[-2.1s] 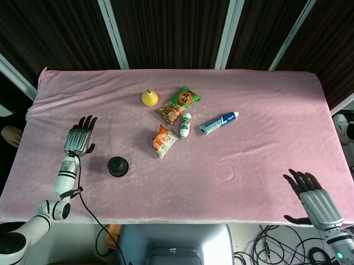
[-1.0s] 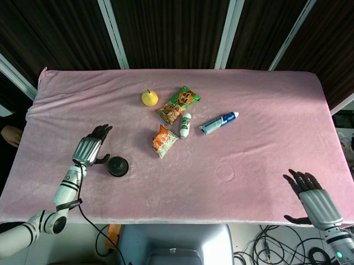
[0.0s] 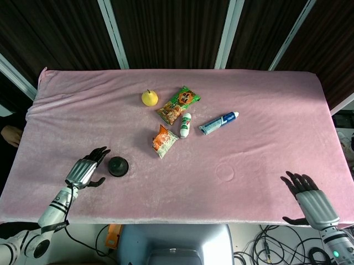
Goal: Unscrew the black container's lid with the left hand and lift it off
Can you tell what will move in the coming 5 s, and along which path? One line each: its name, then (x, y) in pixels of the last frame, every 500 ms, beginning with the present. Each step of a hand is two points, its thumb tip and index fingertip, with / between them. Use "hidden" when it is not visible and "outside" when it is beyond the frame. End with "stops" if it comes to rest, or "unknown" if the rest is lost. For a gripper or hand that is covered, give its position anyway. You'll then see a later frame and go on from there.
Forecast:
black domed container lid: (118, 166) (118, 166) (118, 166) (121, 166) (118, 165) (108, 161) (96, 155) (108, 158) (101, 153) (103, 154) (107, 158)
black container base with dice: (119, 167) (119, 167) (119, 167) (122, 167) (119, 166) (108, 162) (95, 156) (111, 161) (102, 155) (103, 155) (107, 159)
left robot hand: (105, 178)/(110, 150) (110, 177)/(114, 152) (117, 178)/(121, 153) (122, 178)/(125, 152) (120, 176)/(122, 152) (110, 171)/(113, 149) (98, 164)/(102, 144) (110, 169)/(111, 146) (104, 163)/(107, 142) (105, 164)/(110, 142) (109, 169)/(112, 146)

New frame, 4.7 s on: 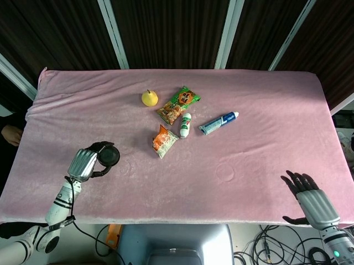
black domed container lid: (108, 156) (106, 160) (104, 163) (104, 164) (103, 164) (103, 164) (103, 163) (103, 163) (106, 160) (87, 156) (85, 155)
black container base with dice: (108, 157) (107, 160) (106, 163) stops
left robot hand: (110, 167)/(114, 144) (108, 170)/(111, 148) (107, 173)/(108, 151) (107, 174)/(108, 152) (104, 175)/(106, 153) (104, 174)/(108, 152) (106, 171)/(109, 152) (106, 170)/(109, 153) (107, 169)/(111, 152) (90, 165)/(93, 147) (86, 164)/(87, 136)

